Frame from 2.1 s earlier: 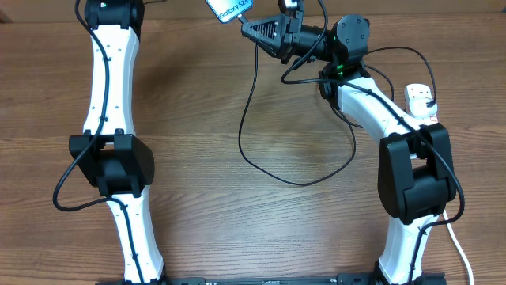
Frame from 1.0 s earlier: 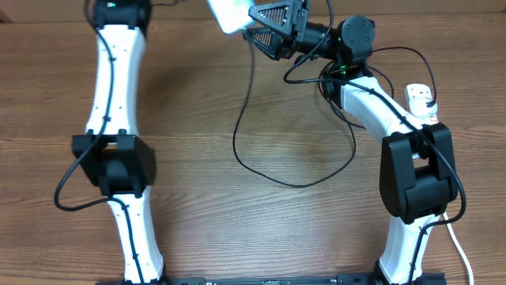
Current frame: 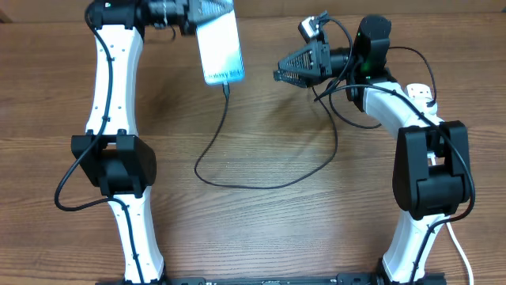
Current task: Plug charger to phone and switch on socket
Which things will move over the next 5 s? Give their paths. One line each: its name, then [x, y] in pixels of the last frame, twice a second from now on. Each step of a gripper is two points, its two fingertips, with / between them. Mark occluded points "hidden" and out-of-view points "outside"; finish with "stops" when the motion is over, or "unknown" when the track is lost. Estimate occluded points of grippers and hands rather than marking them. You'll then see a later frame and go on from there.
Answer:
blue-screen smartphone: [219, 47] [229, 70] [237, 92] [246, 114] [251, 120] [256, 123] stops
black charger cable: [311, 125] [313, 130] [313, 134] [314, 137] [315, 138] stops
robot's left gripper: [231, 12]/[231, 12] [247, 61]/[247, 61] [248, 86]/[249, 86] [255, 91]/[255, 91] [264, 98]/[264, 98] [264, 98]/[264, 98] [263, 104]/[263, 104] [261, 105]/[265, 103] [260, 106]/[267, 103] [260, 107]/[268, 102] [257, 108]/[276, 95]

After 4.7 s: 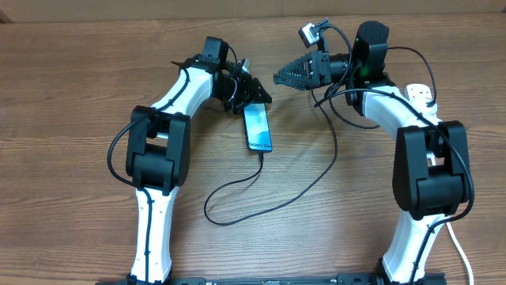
robot's left gripper: [259, 107]/[271, 100] [256, 108]/[277, 95] [251, 112]/[274, 96] [231, 113]/[253, 92] [222, 113]/[246, 94] [170, 109]/[202, 105] [163, 88]/[204, 89] stops
robot's right gripper: [280, 74]/[275, 77] [280, 74]/[275, 77] [280, 74]/[275, 77] [280, 74]/[275, 77] [280, 74]/[275, 77] [280, 74]/[275, 77] [280, 74]/[275, 77] [276, 71]/[276, 84] [309, 85]/[331, 107] [466, 44]/[499, 78] [474, 76]/[495, 101]

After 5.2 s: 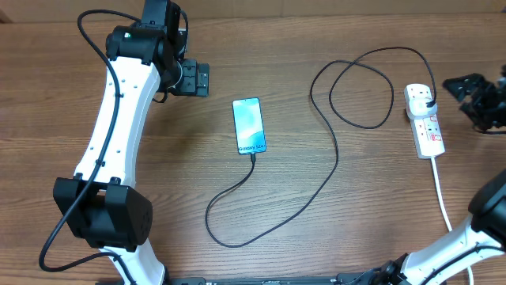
robot's right gripper: [446, 83]/[464, 103] [434, 87]/[453, 106] [424, 91]/[444, 112] [422, 94]/[443, 115] [416, 95]/[438, 114] [414, 98]/[436, 117] [412, 98]/[435, 116] [411, 100]/[434, 118] [409, 101]/[433, 119] [400, 100]/[423, 119] [402, 100]/[423, 118]

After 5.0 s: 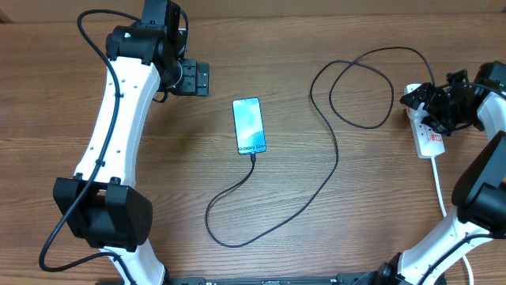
robot's right gripper: [402, 100]/[423, 118] [411, 99]/[431, 119] [418, 92]/[441, 113] [413, 93]/[438, 114] [411, 95]/[435, 115] [408, 93]/[433, 113] stops

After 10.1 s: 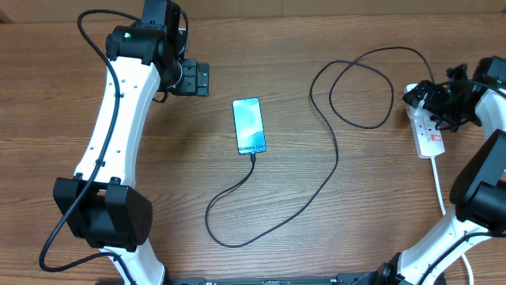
robot's left gripper: [162, 88]/[203, 88] [162, 88]/[203, 88] [162, 88]/[203, 88] [162, 88]/[203, 88] [162, 88]/[203, 88] [162, 88]/[203, 88] [162, 88]/[203, 88] [162, 88]/[203, 88] [162, 82]/[203, 83] [151, 71]/[196, 71] [152, 97]/[195, 98]
robot's right gripper: [404, 99]/[431, 116] [403, 100]/[430, 117] [433, 93]/[463, 118] [457, 78]/[494, 107] stops

